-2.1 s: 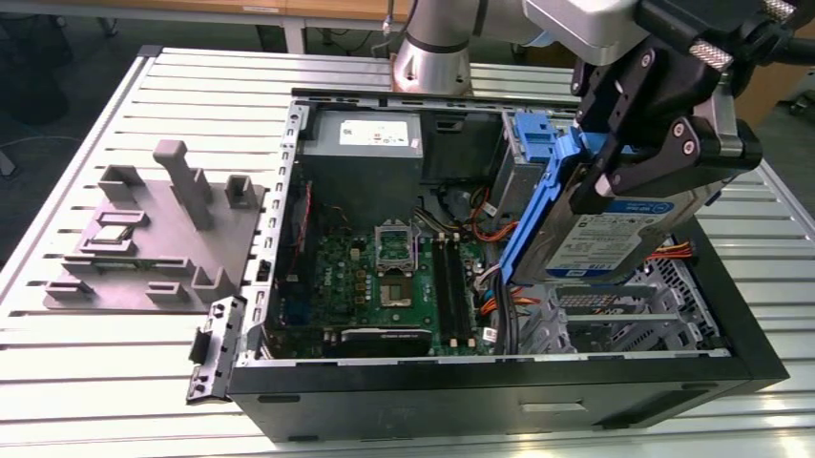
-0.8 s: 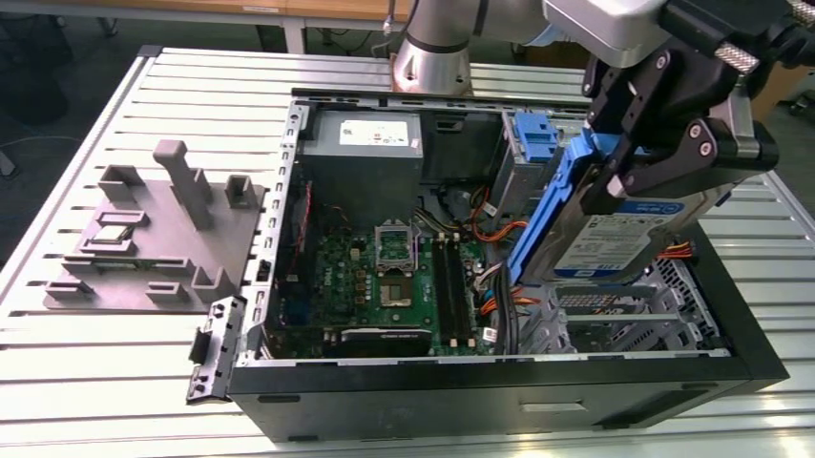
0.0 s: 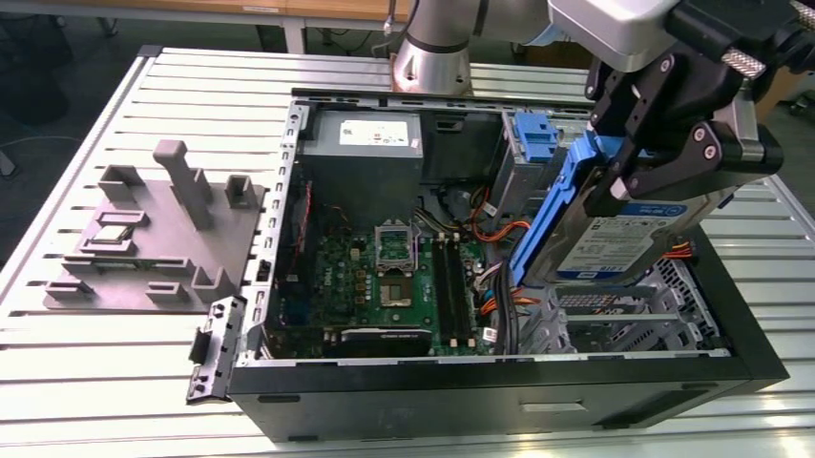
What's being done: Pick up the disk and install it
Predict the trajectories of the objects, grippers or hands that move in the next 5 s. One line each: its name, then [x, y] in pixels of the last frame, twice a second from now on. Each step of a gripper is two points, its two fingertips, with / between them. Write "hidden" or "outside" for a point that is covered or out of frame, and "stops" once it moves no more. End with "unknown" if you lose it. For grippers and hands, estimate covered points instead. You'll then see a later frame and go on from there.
hard disk in blue caddy: [619, 215] [621, 216] [624, 217] [626, 218] [629, 220] [632, 224] [635, 225] [637, 225] [641, 226] [646, 227] [649, 229]
gripper: [603, 208]/[591, 177] [603, 208]/[591, 177] [604, 208]/[591, 178] [610, 209]/[598, 178] [613, 214]/[600, 183] [615, 217]/[602, 185] [619, 217]/[606, 186] [620, 218]/[607, 186] [626, 218]/[613, 187] [631, 220]/[617, 188] [633, 224]/[619, 193]

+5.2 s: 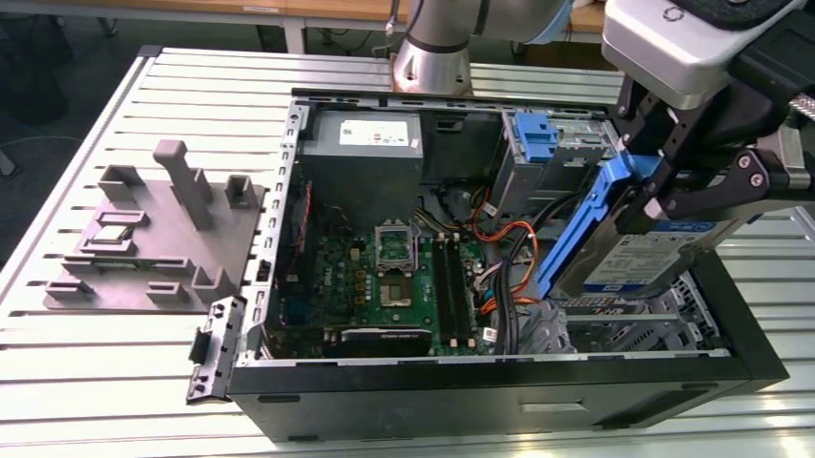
hard disk in blue caddy: [651, 230] [655, 232] [660, 234] [661, 234] [663, 234] [665, 234] [668, 235] stops
gripper: [635, 225]/[621, 193] [640, 226]/[626, 195] [645, 227]/[630, 196] [648, 228]/[633, 197] [648, 228]/[633, 197] [651, 228]/[636, 197] [656, 228]/[641, 198] [660, 229]/[645, 199] stops

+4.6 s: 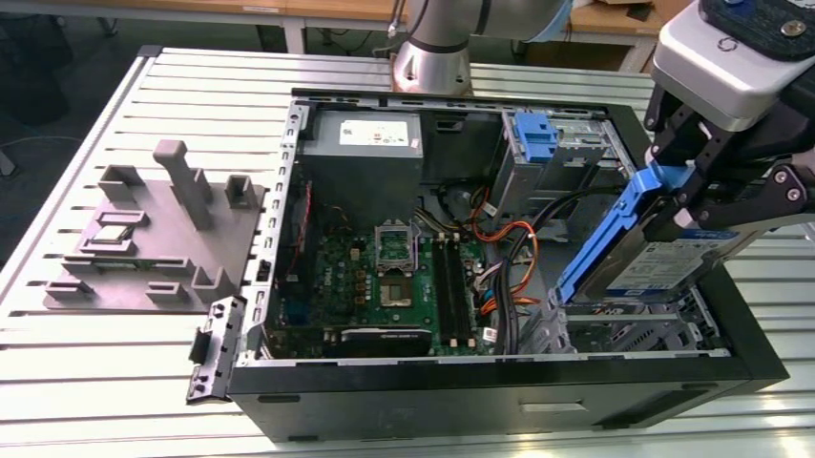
hard disk in blue caddy: [674, 238] [673, 240] [672, 242] [671, 244] [669, 246] [668, 247] [666, 249] [664, 250] [662, 251] [662, 251] [635, 279]
gripper: [662, 232]/[647, 201] [662, 234]/[647, 203] [662, 236]/[647, 205] [661, 238]/[646, 207] [661, 240]/[646, 209] [660, 242]/[645, 211] [659, 244]/[644, 213] stops

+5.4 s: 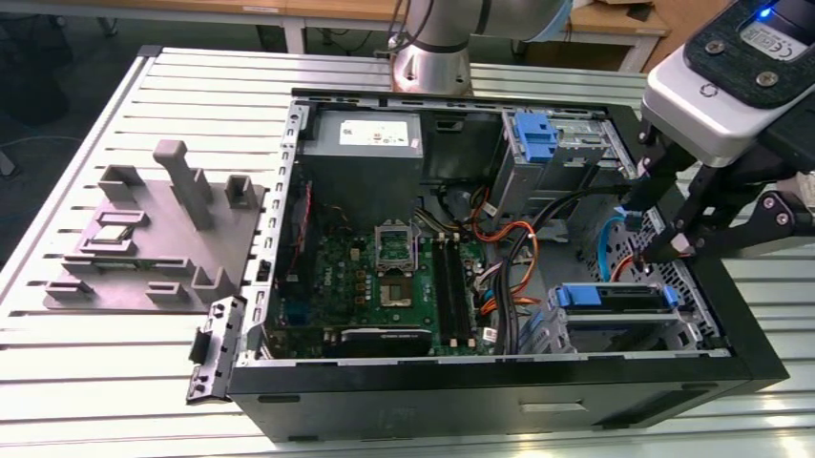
gripper: [659, 253]/[639, 211] [655, 260]/[635, 215] [643, 258]/[632, 233] [632, 254]/[631, 251] [626, 259]/[626, 259] [621, 265]/[621, 265] [615, 270]/[615, 269] [611, 272]/[611, 271] stops

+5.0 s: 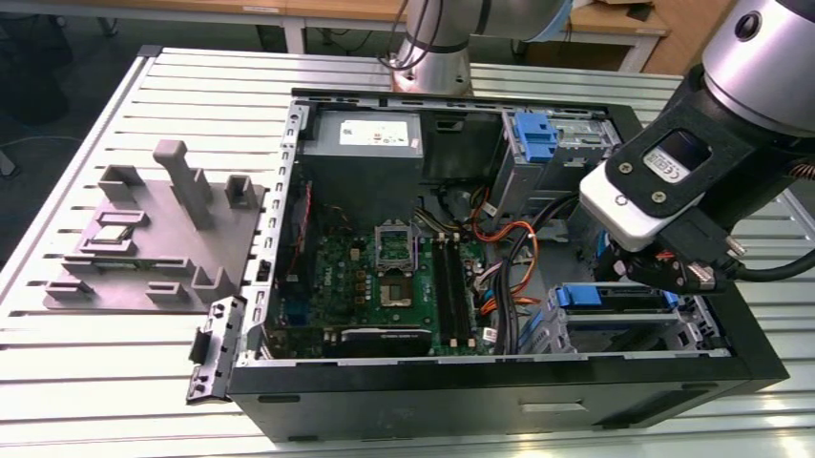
gripper: [610, 274]/[609, 274] [617, 274]/[617, 274] [631, 274]/[630, 273] [636, 274]/[636, 273] [636, 274]/[636, 274] [636, 274]/[636, 274] [642, 273]/[642, 273] [652, 271]/[652, 271] [653, 271]/[653, 270] stops

